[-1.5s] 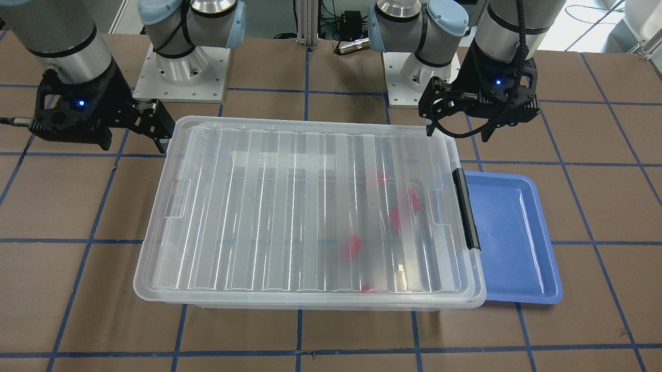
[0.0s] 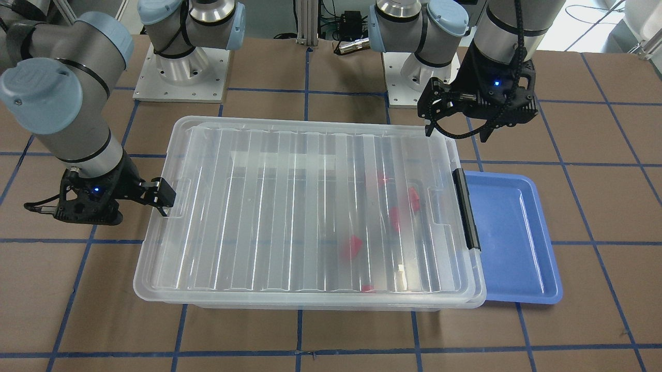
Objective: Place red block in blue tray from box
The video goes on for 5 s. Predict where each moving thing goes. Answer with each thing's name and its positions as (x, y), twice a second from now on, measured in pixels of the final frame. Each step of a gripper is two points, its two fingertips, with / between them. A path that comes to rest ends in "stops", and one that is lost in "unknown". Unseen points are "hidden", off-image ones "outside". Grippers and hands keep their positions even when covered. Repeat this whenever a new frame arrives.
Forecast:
clear plastic box lid: (309, 208) (284, 207) (260, 207) (238, 207) (226, 206) (224, 206) (219, 205) (212, 205) stops
robot's left gripper: (479, 139)/(429, 134) (480, 135)/(430, 131) (471, 120)/(424, 115) (470, 136)/(423, 132) (463, 153)/(417, 152) (451, 173)/(407, 173) (445, 184)/(403, 184) (430, 193)/(390, 192) (423, 193)/(385, 193) (417, 194)/(381, 196) (415, 194)/(381, 200)
robot's right gripper: (163, 211)/(117, 208) (144, 213)/(99, 208) (119, 214)/(73, 209) (88, 211)/(40, 210) (77, 210)/(28, 210) (76, 210)/(27, 209) (70, 210)/(20, 210) (59, 207)/(9, 207) (58, 203)/(6, 203) (50, 172)/outside (56, 137)/outside

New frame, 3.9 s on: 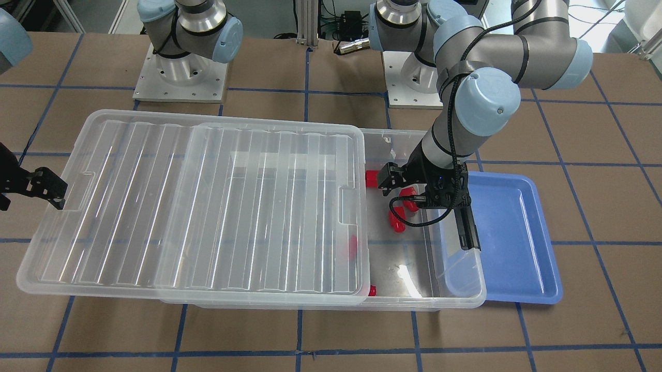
red block: (397, 218) (397, 218) (397, 218) (397, 218) (397, 218) (398, 218) (398, 218) (399, 218) (440, 218) (491, 218) (525, 220)
robot's left gripper: (425, 192)/(386, 192) (418, 195)/(382, 196) (415, 193)/(381, 199) (413, 199)/(380, 207) (411, 210)/(377, 213) (409, 211)/(377, 213) (406, 213)/(383, 214) (402, 213)/(390, 214) (414, 206)/(400, 207) (467, 197)/(451, 198) (542, 221)/(527, 220)
robot's right gripper: (59, 204)/(8, 205) (52, 184)/outside (53, 141)/outside (63, 126)/(5, 123) (67, 127)/(9, 125) (69, 128)/(12, 126) (71, 127)/(14, 125) (73, 126)/(18, 122) (74, 126)/(19, 122) (74, 127)/(19, 123) (56, 138)/(2, 135)

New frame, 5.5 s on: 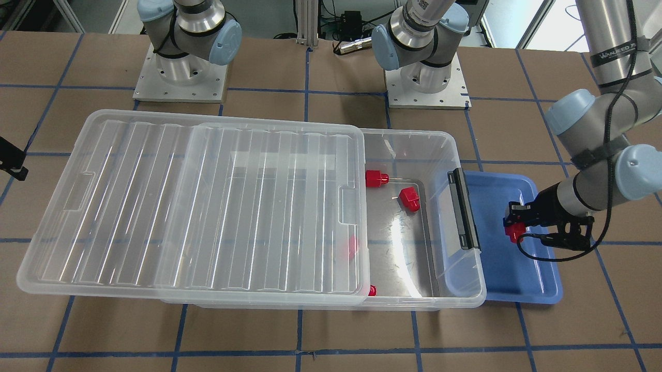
clear plastic box lid: (207, 205) (207, 205) (208, 205) (211, 205) (217, 206) (246, 207) (275, 207) (292, 208) (301, 208) (306, 208) (306, 208)
red block: (514, 229) (502, 228) (493, 226) stops
robot's left gripper: (517, 225)/(505, 223) (500, 221)/(488, 220) (523, 222)/(497, 218) (533, 201)/(489, 195) (496, 180)/(447, 177) (482, 171)/(433, 170) stops
robot's right gripper: (22, 175)/outside (31, 177)/outside (45, 180)/outside (52, 184)/(5, 181) (63, 186)/(16, 184) (89, 191)/(43, 188) (122, 195)/(76, 190) (139, 196)/(93, 191) (145, 195)/(100, 191) (151, 195)/(105, 192) (136, 180)/(87, 177)

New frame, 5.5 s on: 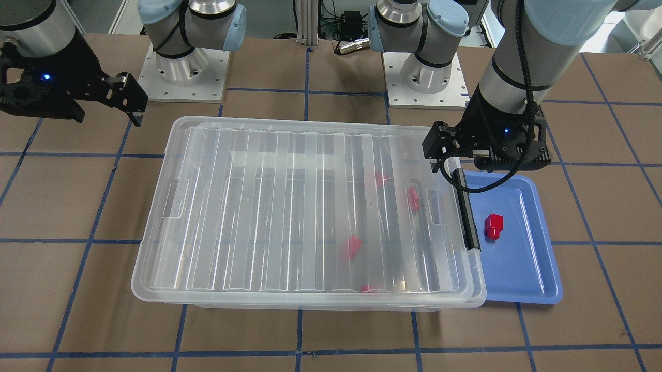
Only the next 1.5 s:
robot's right gripper: (140, 123)/(87, 119) (172, 123)/(122, 118) (168, 122)/(118, 116) (165, 115)/(114, 109)

